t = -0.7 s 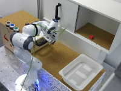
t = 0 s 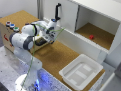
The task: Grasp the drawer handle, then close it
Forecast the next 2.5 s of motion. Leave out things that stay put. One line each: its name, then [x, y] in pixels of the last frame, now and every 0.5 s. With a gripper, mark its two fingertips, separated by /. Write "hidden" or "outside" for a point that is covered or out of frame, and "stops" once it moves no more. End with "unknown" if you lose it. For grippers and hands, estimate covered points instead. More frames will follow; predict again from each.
wooden drawer with black handle: [37, 41] [35, 39] [32, 38] [30, 36] stops
gripper: [49, 40]/[47, 39] [47, 39]/[45, 38] [43, 37]/[42, 36] [41, 35]/[39, 34] [38, 33]/[37, 32] [39, 31]/[35, 27]

